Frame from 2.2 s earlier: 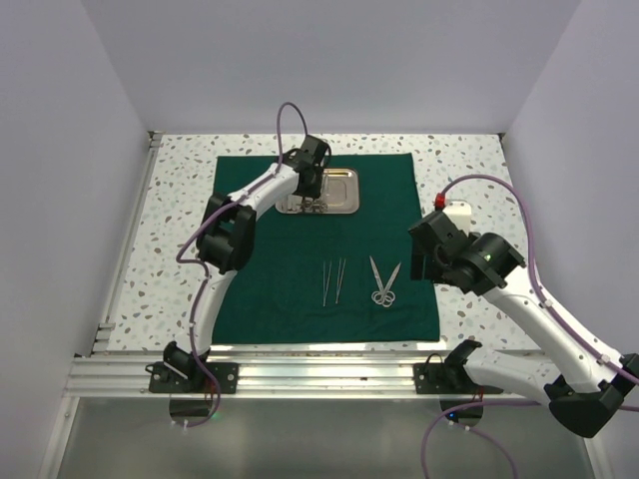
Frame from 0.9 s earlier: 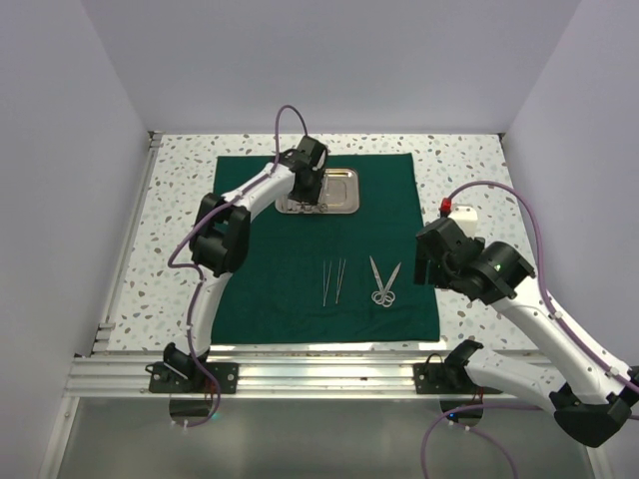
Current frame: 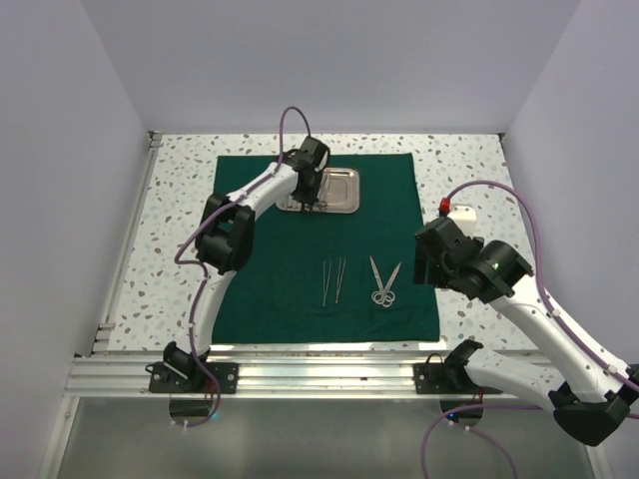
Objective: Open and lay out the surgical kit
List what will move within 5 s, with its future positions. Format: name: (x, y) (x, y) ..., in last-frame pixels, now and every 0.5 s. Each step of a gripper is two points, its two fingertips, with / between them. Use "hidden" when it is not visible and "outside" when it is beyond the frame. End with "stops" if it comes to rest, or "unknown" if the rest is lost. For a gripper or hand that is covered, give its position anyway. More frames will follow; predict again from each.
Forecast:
steel scissors: (323, 194) (323, 191) (324, 194) (324, 194) (324, 194) (324, 194) (324, 194) (324, 194) (324, 193) (355, 238) (378, 277)
robot's left gripper: (306, 204)/(310, 204) (306, 203)/(310, 204) (305, 205)/(309, 206) (307, 198)/(320, 200) (312, 204)/(325, 208) (308, 202)/(322, 206) (316, 204)/(322, 205) (316, 203)/(322, 205) (314, 199)/(321, 201) (343, 244)/(350, 246) (373, 290)/(382, 293)
robot's right gripper: (423, 272)/(456, 274) (423, 271)/(456, 274) (422, 273)/(456, 276) (426, 277)/(459, 280) (427, 278)/(460, 281) (427, 279)/(460, 282) (427, 279)/(460, 283) (428, 279)/(461, 283) (430, 279)/(463, 283) (433, 279)/(466, 283) (434, 282)/(467, 286)

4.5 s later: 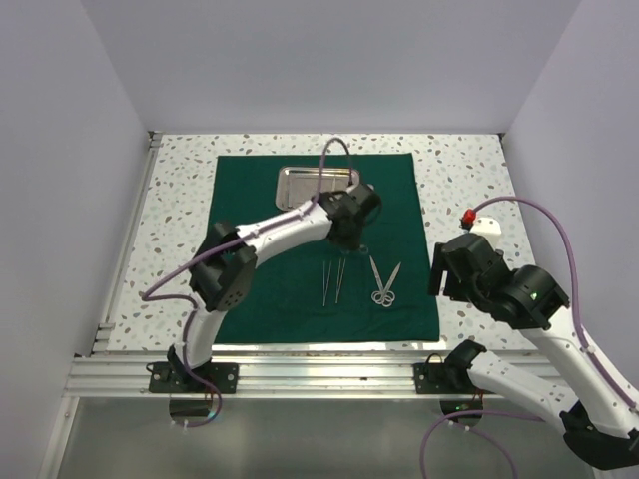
steel scissors: (355, 238) (379, 277) (383, 284) stops
broad steel tweezers: (332, 191) (332, 191) (332, 191) (332, 191) (332, 191) (329, 209) (323, 246) (315, 283) (332, 284) stops
robot's left gripper: (344, 245)/(350, 246) (373, 290)/(382, 293) (366, 227)/(384, 230) (319, 192)/(334, 194) (330, 183)/(345, 185) (334, 184)/(334, 184) (321, 187)/(321, 187) (316, 274)/(316, 274) (333, 252)/(348, 253) (287, 182)/(298, 182) (277, 186)/(288, 186)
robot's right gripper: (433, 279)/(466, 283) (434, 282)/(467, 286) (439, 277)/(473, 282) (430, 263)/(465, 268) (426, 246)/(461, 252) (425, 246)/(459, 252) (415, 256)/(448, 259) (385, 240)/(415, 240) (380, 233)/(409, 232) (380, 225)/(408, 222) (378, 214)/(405, 210)

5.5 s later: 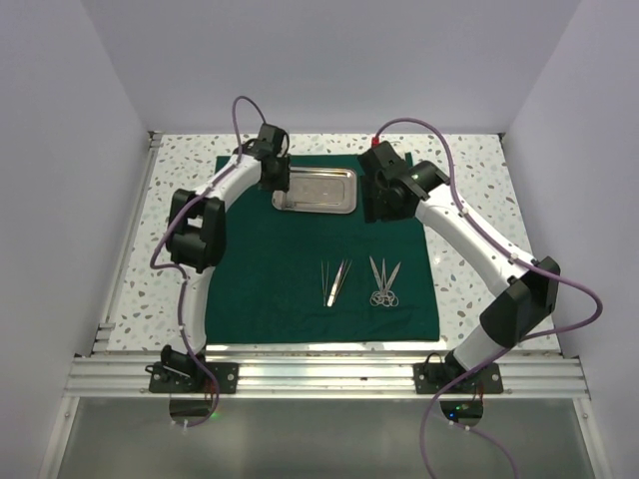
steel scalpel handle: (302, 207) (299, 207) (296, 207) (294, 206) (290, 205) (271, 203) (259, 227) (262, 271) stops
robot's left gripper: (275, 190)/(286, 191) (283, 201)/(295, 202) (279, 208)/(290, 209) (284, 208)/(284, 208) (283, 208)/(283, 208) (279, 185)/(279, 185) (259, 260)/(259, 260) (257, 260)/(273, 261) (292, 204)/(303, 209) (305, 194)/(315, 200) (306, 204)/(317, 211)
robot's right gripper: (376, 217)/(403, 213) (384, 231)/(411, 228) (385, 233)/(412, 231) (386, 235)/(412, 232) (386, 234)/(412, 233) (384, 240)/(410, 238) (379, 252)/(403, 250) (379, 251)/(403, 250) (391, 252)/(417, 250) (399, 255)/(426, 253) (394, 252)/(420, 249)

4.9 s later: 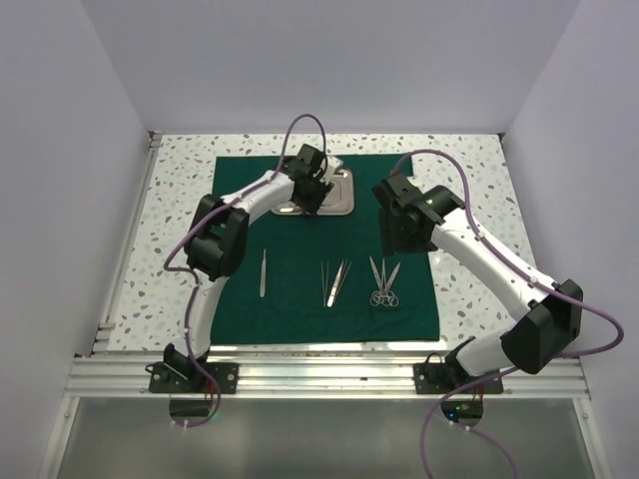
steel scalpel handle: (303, 209) (303, 209) (307, 205) (306, 202) (299, 198) (298, 197) (298, 197) (297, 197) (296, 197) (294, 196) (288, 190)
steel scalpel handle: (313, 207) (313, 207) (313, 206) (313, 206) (313, 206) (313, 206) (313, 206) (312, 205) (310, 204) (299, 199) (290, 193)
robot's left gripper: (305, 205)/(315, 211) (312, 198)/(322, 205) (316, 200)/(317, 200) (315, 192)/(315, 192) (300, 178)/(300, 178) (282, 194)/(298, 201) (281, 202)/(295, 208) (287, 202)/(296, 206) (291, 204)/(291, 204) (292, 199)/(292, 199) (289, 190)/(289, 190)

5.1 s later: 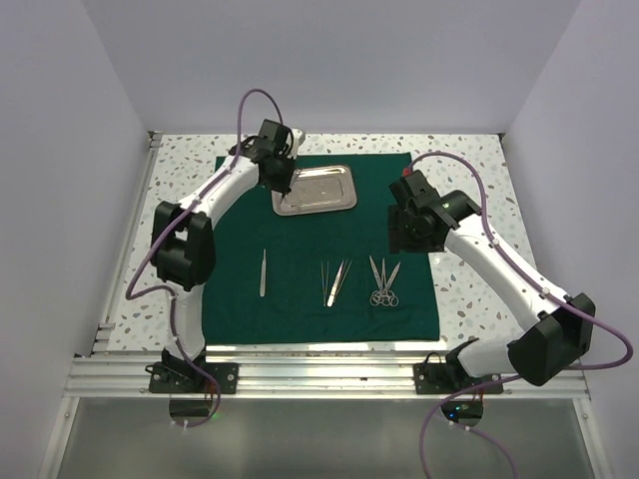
steel scalpel handle: (287, 190) (269, 242) (262, 289) stops
steel scalpel handle: (289, 193) (277, 237) (276, 237) (276, 237) (276, 237) (278, 240) (273, 237) (262, 220) (251, 286) (258, 289) (258, 289)
robot's left gripper: (287, 192)/(287, 192) (268, 249)/(268, 249) (247, 280)/(270, 280) (262, 230)/(286, 234) (276, 225)/(295, 233) (286, 229)/(289, 230) (279, 226)/(279, 226) (267, 203)/(267, 203) (251, 273)/(251, 273) (238, 253)/(271, 252) (183, 210)/(221, 202)
robot's right gripper: (397, 250)/(423, 249) (394, 258)/(420, 257) (390, 263)/(414, 262) (393, 263)/(417, 262) (401, 262)/(427, 261) (403, 263)/(429, 262) (403, 262)/(429, 262) (402, 264)/(428, 264) (401, 268)/(426, 268) (394, 261)/(427, 262) (421, 204)/(462, 204)

